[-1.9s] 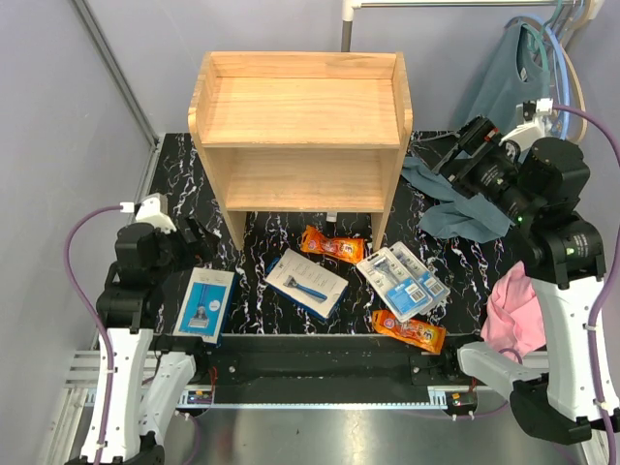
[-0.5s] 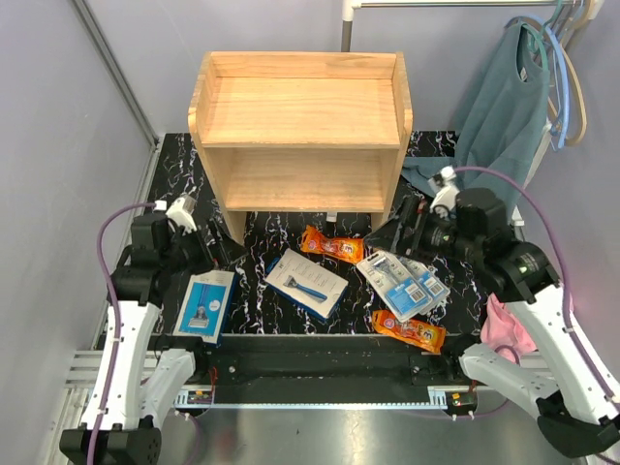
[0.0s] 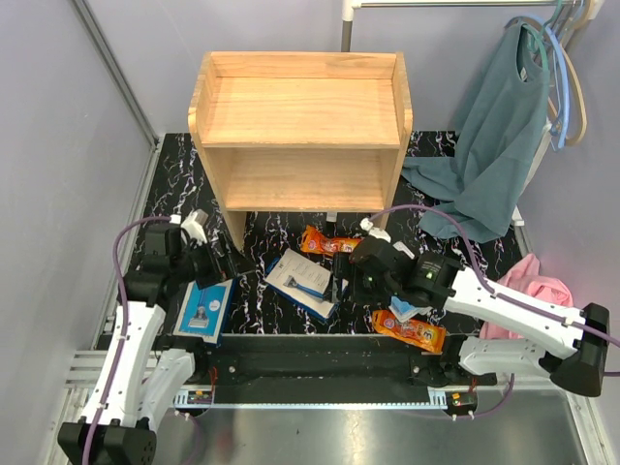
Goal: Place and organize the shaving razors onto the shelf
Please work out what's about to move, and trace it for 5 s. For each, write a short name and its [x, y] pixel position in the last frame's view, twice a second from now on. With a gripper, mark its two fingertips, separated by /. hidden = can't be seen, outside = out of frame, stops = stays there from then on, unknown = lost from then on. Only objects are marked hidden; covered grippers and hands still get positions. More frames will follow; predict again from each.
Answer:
clear blister razor pack with blue label: [394, 284] [394, 284] [394, 284] [394, 284] [394, 284] [394, 284] [389, 285] [384, 287] [381, 281] [381, 271] [354, 273]
orange razor packet: [409, 331] [409, 331] [409, 331] [409, 331] [409, 331] [409, 331] [405, 329] [389, 334] [379, 339] stops
robot's left gripper: [231, 276]/[255, 266] [269, 288]/[294, 284] [295, 291]/[319, 287] [300, 290]/[325, 286] [299, 293]/[324, 289] [299, 294]/[324, 290] [299, 295]/[324, 291] [299, 295]/[324, 291] [299, 294]/[323, 290] [300, 293]/[322, 291] [319, 301]/[342, 303]
robot's right gripper: [325, 296]/[358, 298] [345, 289]/[379, 293] [385, 280]/[420, 287] [378, 283]/[412, 282] [377, 271]/[409, 270] [373, 277]/[397, 275] [377, 280]/[397, 278] [384, 280]/[385, 280] [384, 270]/[384, 270] [389, 261]/[389, 262] [356, 267]/[356, 267]

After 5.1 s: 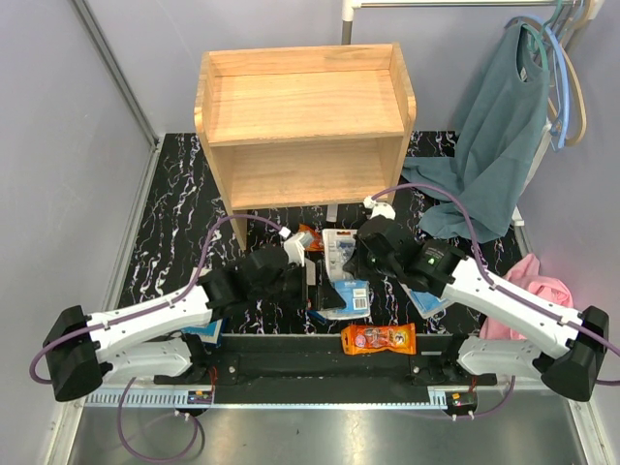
clear blister razor pack with blue label: [346, 274] [344, 278] [333, 280] [303, 261] [306, 258] [310, 257] [311, 257] [313, 259] [316, 261] [305, 254] [286, 188]
robot's left gripper: [323, 301]/[345, 303] [340, 298]/[345, 298] [327, 298]/[332, 299] [303, 284]/[306, 284] [309, 281]/[310, 282] [311, 281]/[312, 281] [311, 280]/[312, 281] [305, 280]/[312, 283] [231, 280]/[258, 272] [192, 294]/[224, 278] [193, 294]/[226, 280]
robot's right gripper: [350, 267]/[350, 267] [347, 272]/[347, 272] [336, 268]/[368, 267] [330, 292]/[356, 287] [324, 300]/[340, 295] [323, 297]/[334, 294] [325, 294]/[328, 293] [329, 295]/[330, 295] [331, 296]/[332, 295] [322, 289]/[323, 288] [299, 255]/[301, 254]

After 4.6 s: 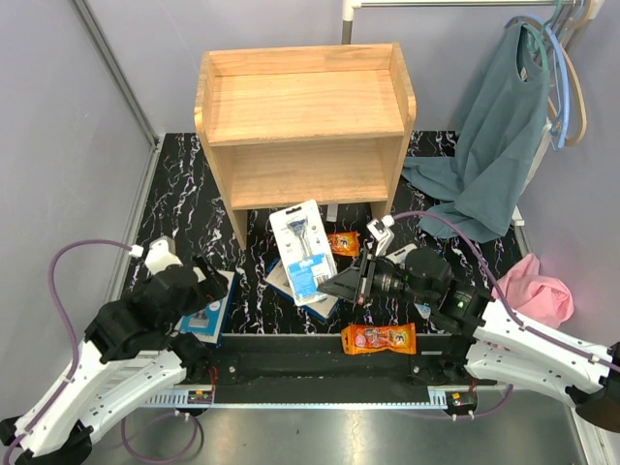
clear blister razor pack with blue label: [304, 253] [284, 181] [265, 109] [244, 63] [247, 84] [249, 96] [251, 102] [257, 111] stops
robot's left gripper: [193, 294]/[225, 279] [193, 294]/[226, 280] [192, 294]/[226, 280] [193, 294]/[226, 281] [193, 294]/[227, 281] [193, 295]/[227, 282] [193, 295]/[227, 282] [194, 295]/[228, 283] [196, 293]/[230, 281] [196, 277]/[228, 267] [220, 210]/[250, 206]
robot's right gripper: [321, 287]/[322, 287] [297, 251]/[298, 250] [284, 156]/[286, 156] [259, 106]/[261, 107] [259, 120]/[261, 122] [259, 127]/[261, 129] [254, 115]/[264, 128] [260, 113]/[277, 133] [260, 118]/[278, 136] [259, 131]/[278, 148] [276, 157]/[295, 172]

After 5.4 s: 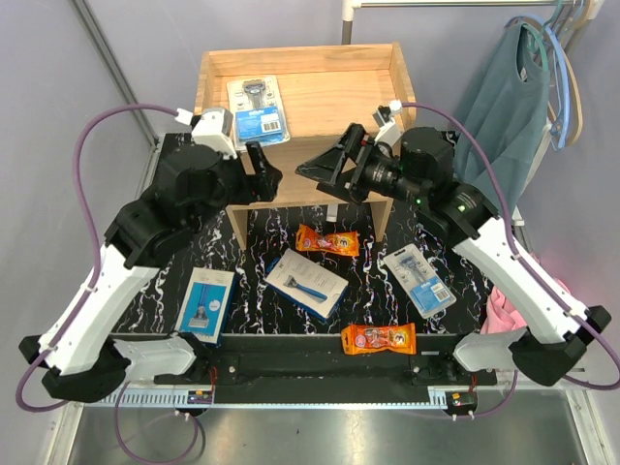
robot's left gripper: [245, 173]/[279, 172] [236, 153]/[272, 150] [228, 141]/[265, 137] [227, 138]/[263, 133] [225, 136]/[261, 130] [215, 146]/[248, 142] [266, 157]/[276, 158] [271, 156]/[281, 157] [253, 147]/[264, 148] [253, 160]/[274, 163] [246, 232]/[277, 234]
robot's right gripper: [298, 169]/[318, 184] [307, 170]/[326, 184] [308, 178]/[328, 192] [310, 181]/[329, 195] [314, 188]/[333, 202] [318, 193]/[336, 207] [321, 198]/[339, 211] [323, 197]/[341, 211] [325, 198]/[343, 211] [326, 201]/[344, 214] [334, 227]/[357, 239]

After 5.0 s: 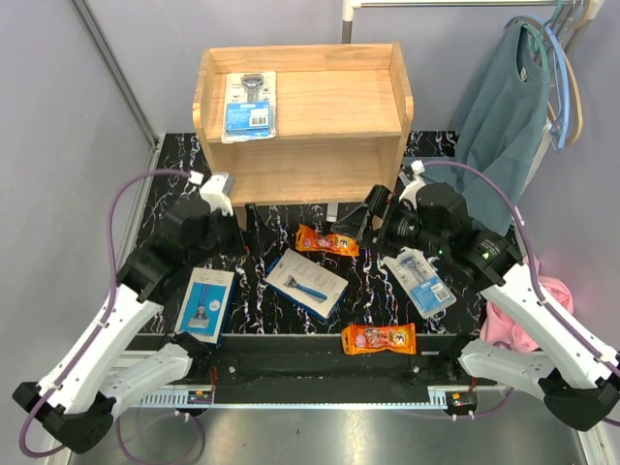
clear blister razor pack with blue label: [419, 281] [419, 281] [419, 281] [419, 281] [419, 281] [419, 281] [419, 281] [412, 283] [405, 285] [407, 270] [403, 258]
robot's left gripper: [246, 232]/[277, 234] [255, 279]/[282, 275] [263, 284]/[289, 279] [269, 289]/[294, 284] [274, 291]/[299, 287] [277, 293]/[302, 288] [279, 297]/[305, 293] [281, 299]/[307, 296] [283, 299]/[307, 296] [285, 297]/[309, 295] [297, 292]/[320, 296]
robot's right gripper: [334, 227]/[357, 239] [350, 253]/[378, 265] [371, 255]/[406, 265] [393, 250]/[427, 260] [399, 265]/[429, 278] [398, 267]/[428, 279] [402, 266]/[433, 275] [402, 270]/[422, 277] [409, 280]/[409, 280] [414, 268]/[415, 269] [411, 252]/[411, 252]

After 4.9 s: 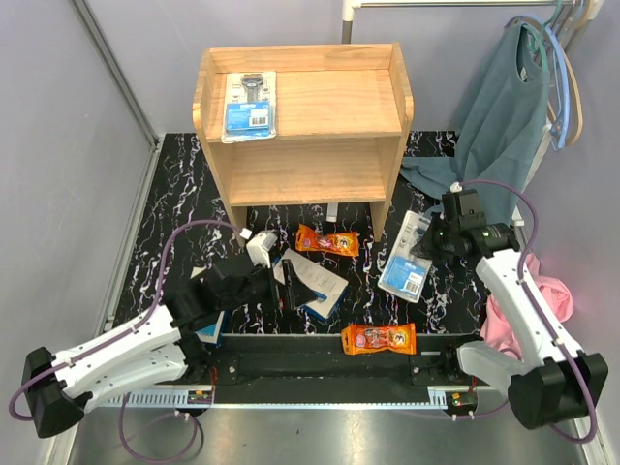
clear blister razor pack with blue label: [409, 257] [384, 261] [360, 265] [341, 266] [309, 252] [302, 246] [302, 246] [302, 249] [304, 254] [296, 242] [276, 178]
robot's left gripper: [292, 292]/[316, 295] [317, 287]/[342, 296] [338, 291]/[356, 298] [338, 291]/[342, 293] [307, 273]/[310, 273] [305, 271]/[305, 272] [305, 272]/[305, 272] [297, 272]/[303, 273] [235, 275]/[261, 264] [216, 293]/[245, 279] [217, 294]/[246, 280]
robot's right gripper: [416, 253]/[416, 253] [378, 259]/[378, 259] [356, 264]/[356, 265] [340, 251]/[367, 258] [332, 267]/[359, 273] [316, 279]/[337, 283] [311, 279]/[316, 279] [312, 280]/[313, 280] [314, 284]/[315, 285] [307, 278]/[308, 278] [283, 240]/[284, 239]

